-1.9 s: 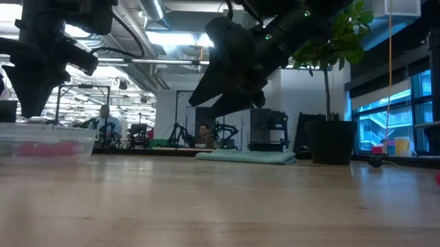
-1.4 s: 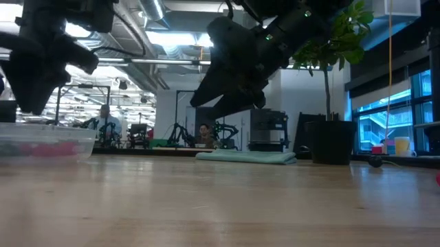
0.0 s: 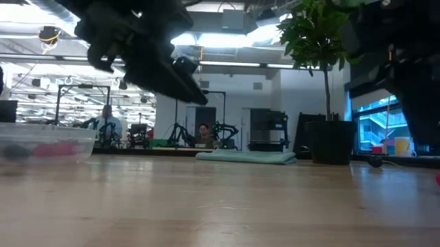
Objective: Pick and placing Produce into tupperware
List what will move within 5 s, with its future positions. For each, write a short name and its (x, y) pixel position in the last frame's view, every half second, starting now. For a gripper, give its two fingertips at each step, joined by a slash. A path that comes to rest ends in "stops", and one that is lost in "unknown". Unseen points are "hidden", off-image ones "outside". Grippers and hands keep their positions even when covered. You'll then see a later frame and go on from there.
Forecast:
red radish: (439, 179) (436, 179) (432, 178) (393, 166) (353, 153) (312, 136) (261, 99) (230, 76) hidden hidden hidden
robot's left gripper: (205, 101)/(191, 99) (202, 117)/(186, 117) (202, 117)/(186, 117) (202, 117)/(186, 117) (202, 117)/(186, 116) (204, 116)/(188, 117) (211, 108)/(194, 121) (214, 103)/(200, 114) (214, 41)/(209, 59) outside outside
robot's right gripper: outside/(429, 146) outside/(438, 186) outside outside outside (281, 133)/(282, 136) (226, 85)/(228, 88) (220, 79)/(223, 83) (218, 29)/(220, 34) outside outside

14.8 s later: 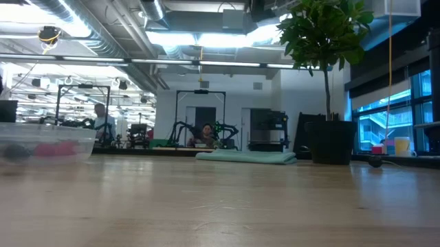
robot's left gripper: outside outside outside outside outside outside outside (184, 21)/(184, 24) (91, 84)/(90, 83) (56, 102)/(56, 102) (48, 119)/(47, 120)
robot's right gripper: outside outside outside outside outside outside outside (217, 6)/(221, 27) (218, 10)/(222, 31) (220, 15)/(224, 34) (253, 52)/(256, 69)

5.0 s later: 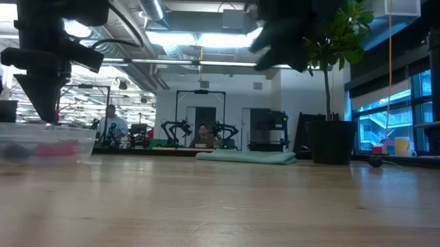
red radish: (52, 117) (55, 130) (59, 144) (60, 150) stops
dark radish with stem: hidden hidden hidden hidden hidden hidden hidden hidden hidden (280, 105) (231, 66)
robot's left gripper: (48, 119)/(47, 120) (48, 119)/(43, 121) (109, 103)/(100, 99) (144, 84)/(138, 77) (144, 84)/(138, 77) (143, 85)/(137, 77) (143, 85)/(137, 77) (143, 85)/(137, 77) (144, 84)/(135, 78) (158, 69)/(141, 72) (168, 22)/(156, 27)
robot's right gripper: (253, 52)/(256, 69) (282, 50)/(281, 69) (424, 1)/(394, 43) outside outside outside outside outside outside (212, 70)/(215, 76) (169, 21)/(172, 31)

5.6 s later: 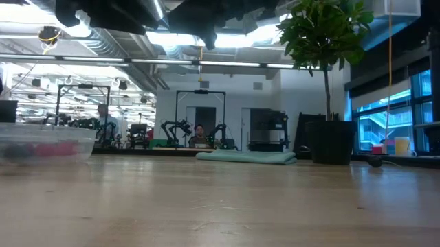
dark radish with stem: (172, 19) (172, 18) (172, 17) (172, 15) (172, 13) (173, 11) (173, 12) (173, 15) (143, 43) (77, 96) (56, 125)
robot's left gripper: (157, 27)/(145, 33) (168, 18)/(159, 28) (181, 15)/(173, 27) (181, 14)/(175, 22) (181, 12)/(176, 19) (185, 10)/(180, 15) (185, 10)/(181, 16) (184, 14)/(180, 20) (156, 48)/(152, 51) (76, 104)/(74, 104) (58, 124)/(54, 126)
robot's right gripper: (171, 20)/(171, 29) (169, 16)/(170, 26) (169, 12)/(169, 23) (168, 8)/(168, 19) (168, 7)/(168, 18) (167, 6)/(167, 17) (167, 2)/(168, 24) (176, 4)/(176, 30) (208, 27)/(207, 53) (206, 37)/(206, 58) (208, 39)/(208, 60)

